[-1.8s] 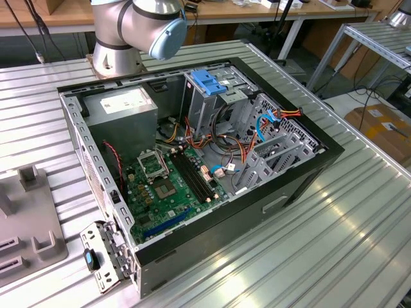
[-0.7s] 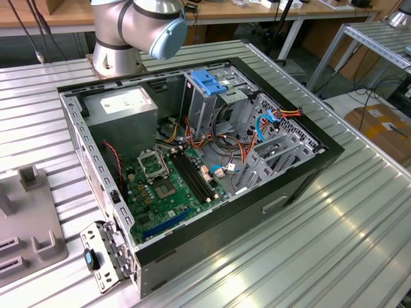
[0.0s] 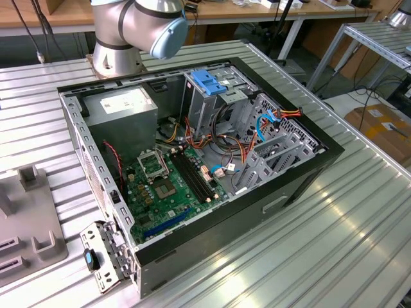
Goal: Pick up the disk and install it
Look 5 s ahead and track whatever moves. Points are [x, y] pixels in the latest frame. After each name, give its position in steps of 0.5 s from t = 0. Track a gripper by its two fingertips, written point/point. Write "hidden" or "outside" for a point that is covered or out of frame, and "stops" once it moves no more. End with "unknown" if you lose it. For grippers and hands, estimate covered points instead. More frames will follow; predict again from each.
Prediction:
hard disk in blue caddy: hidden hidden [0, 54] [0, 53] [0, 53] [0, 53] [7, 52] [15, 51] [24, 50] [31, 49] [37, 49]
gripper: outside outside outside outside outside outside outside outside [15, 21]/[18, 31] [31, 20]/[34, 29] [38, 19]/[42, 29]

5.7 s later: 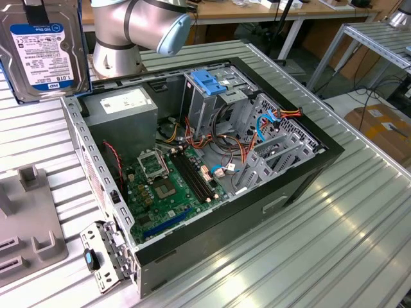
hard disk in blue caddy: [46, 48] [51, 48] [56, 47] [61, 47] [64, 46] [64, 46] [66, 46] [70, 46] [76, 45] [80, 45] [82, 45]
gripper: [39, 19]/[42, 29] [42, 19]/[46, 28] [48, 19]/[52, 28] [56, 18]/[61, 27] [59, 18]/[63, 27] [59, 18]/[63, 27] [59, 18]/[63, 27] [64, 18]/[68, 26] [72, 17]/[77, 26] [77, 17]/[82, 25] [78, 17]/[83, 25]

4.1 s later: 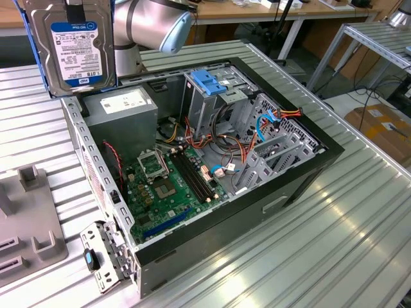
hard disk in blue caddy: [78, 45] [80, 45] [82, 45] [82, 44] [83, 44] [83, 44] [88, 44] [94, 43] [106, 43] [120, 41] [129, 40]
gripper: [74, 17]/[79, 26] [78, 17]/[83, 25] [78, 17]/[83, 25] [79, 17]/[84, 25] [80, 17]/[85, 25] [80, 17]/[85, 25] [82, 17]/[87, 25] [92, 16]/[97, 24] [106, 15]/[111, 23] [122, 14]/[129, 22] [129, 13]/[135, 21]

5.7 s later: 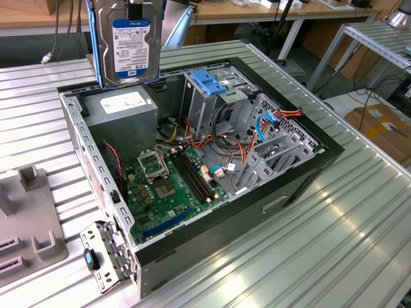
hard disk in blue caddy: [129, 40] [132, 40] [137, 39] [143, 39] [148, 38] [153, 38] [158, 37] [163, 37] stops
gripper: [129, 13]/[136, 21] [132, 13]/[138, 21] [138, 13]/[144, 20] [144, 12]/[151, 20] [150, 12]/[156, 19] [157, 11]/[164, 18] [161, 11]/[168, 18] [165, 10]/[171, 18] stops

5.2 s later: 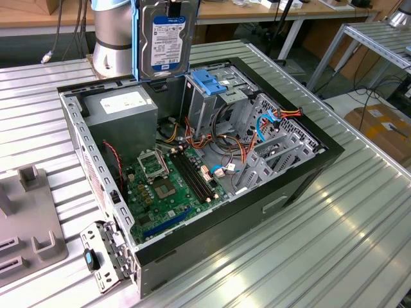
hard disk in blue caddy: [164, 37] [170, 36] [174, 36] [176, 35] [177, 35] [178, 35] [179, 35] [180, 35] [180, 35] [182, 34] [186, 34]
gripper: [167, 10]/[174, 17] [172, 10]/[179, 17] [177, 10]/[184, 16] [179, 10]/[186, 16] [179, 9]/[186, 16] [181, 9]/[188, 16] [181, 9]/[188, 16] [183, 9]/[190, 16] [183, 9]/[190, 16] [183, 9]/[190, 16] [187, 9]/[194, 16]

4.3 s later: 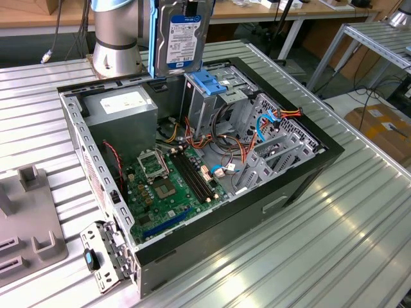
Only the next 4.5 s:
hard disk in blue caddy: [180, 35] [184, 34] [190, 34] [198, 33] [206, 32] [208, 32] stops
gripper: [183, 9]/[190, 16] [185, 9]/[192, 16] [192, 9]/[199, 15] [200, 8]/[208, 15] [208, 8]/[215, 14] [211, 8]/[219, 14] stops

